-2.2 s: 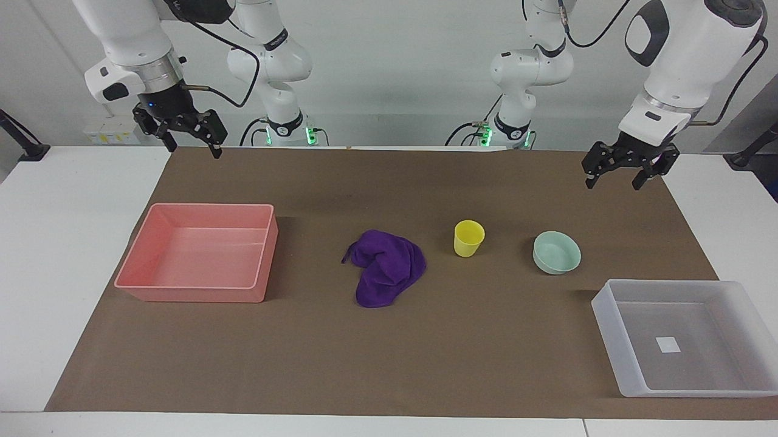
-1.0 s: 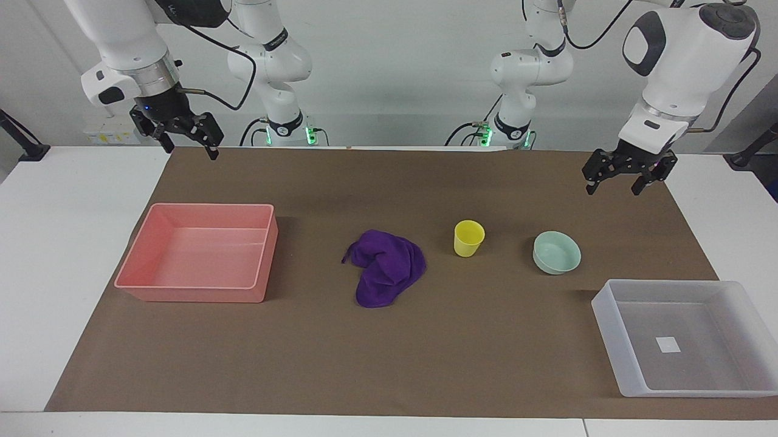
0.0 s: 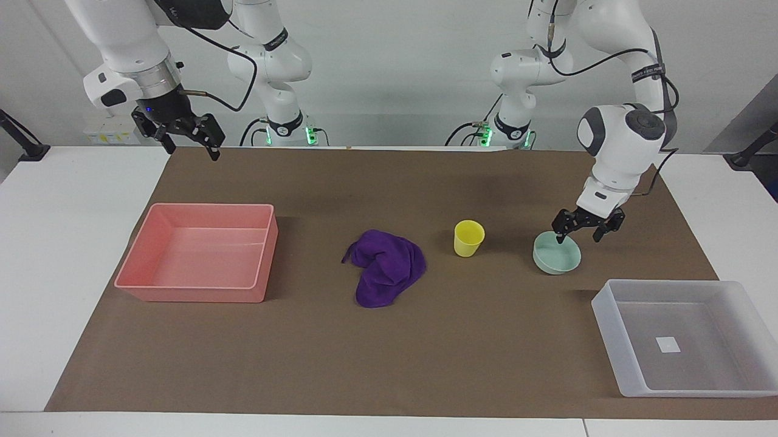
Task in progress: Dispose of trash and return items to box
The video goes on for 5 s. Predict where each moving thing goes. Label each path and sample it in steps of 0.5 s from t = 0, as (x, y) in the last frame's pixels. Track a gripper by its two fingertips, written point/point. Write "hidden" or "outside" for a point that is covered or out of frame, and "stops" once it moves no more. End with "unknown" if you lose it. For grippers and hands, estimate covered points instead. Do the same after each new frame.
mint green bowl: (557, 252) (557, 252) (555, 252) (563, 250) (604, 266) (656, 307) (672, 332) (669, 339) stops
robot's left gripper: (556, 245)/(590, 244) (551, 253)/(581, 252) (560, 255)/(568, 255) (594, 250)/(595, 250) (648, 274)/(650, 274) (687, 325)/(689, 325) (687, 337)/(689, 337) (680, 336)/(685, 335) (670, 317)/(704, 313) (601, 277)/(642, 277) (506, 268)/(544, 274)
robot's right gripper: (173, 150)/(214, 156) (174, 150)/(215, 157) (174, 150)/(215, 157) (173, 150)/(213, 157) (181, 166)/(222, 171) (219, 189)/(259, 193) (283, 226)/(321, 228) (336, 253)/(371, 252) (365, 263)/(397, 261) (371, 266)/(389, 265) (362, 252)/(365, 252)

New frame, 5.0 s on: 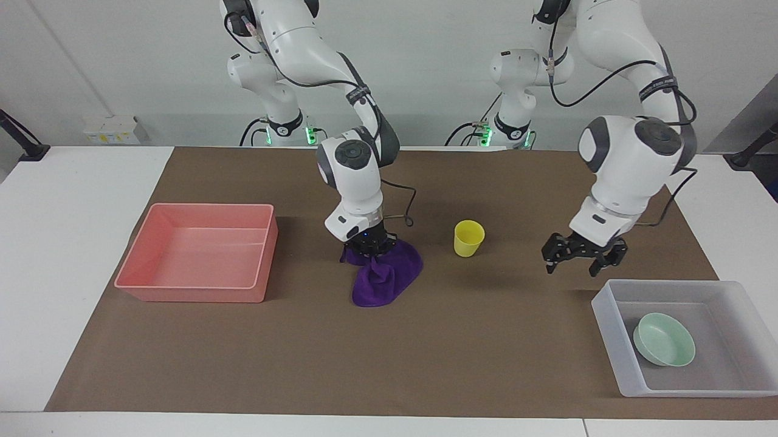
purple cloth: (384, 271) (322, 229) (274, 227) (233, 230) (206, 244) (214, 250) (222, 254) stops
yellow cup: (468, 238) (468, 238) (468, 238) (468, 238) (473, 238) (509, 247) (631, 276) (664, 299) (681, 318) (663, 322) (660, 323)
robot's left gripper: (506, 268)/(544, 274) (475, 246)/(510, 254) (466, 234)/(498, 242) (469, 243)/(482, 245) (486, 243)/(487, 243) (572, 263)/(573, 263) (668, 282)/(669, 282) (698, 311)/(700, 311) (684, 322)/(685, 322) (664, 322)/(672, 321) (655, 318)/(689, 315)
robot's right gripper: (362, 252)/(365, 252) (321, 218)/(324, 218) (278, 210)/(281, 210) (207, 216)/(210, 216) (196, 231)/(199, 231) (208, 243)/(215, 243) (193, 239)/(226, 241) (204, 218)/(241, 223) (216, 192)/(255, 198) (194, 158)/(236, 163) (184, 147)/(228, 151)

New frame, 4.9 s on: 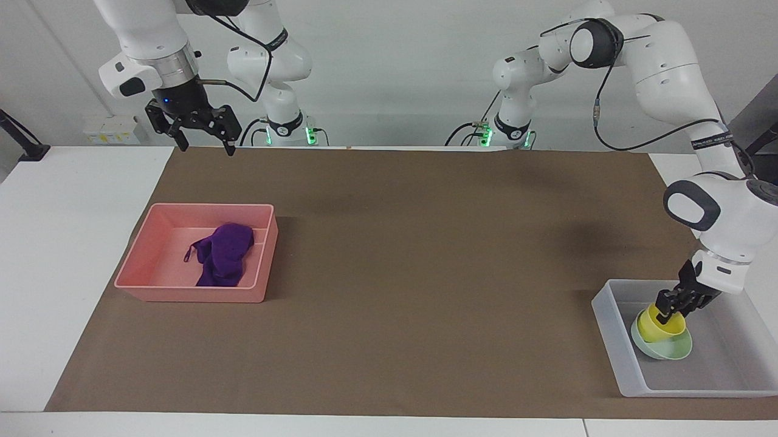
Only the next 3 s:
robot's left gripper: (656, 321)/(688, 317) (618, 280)/(659, 282) (591, 225)/(632, 230) (604, 197)/(649, 202) (607, 189)/(652, 193) (605, 179)/(650, 182) (605, 178)/(650, 180)

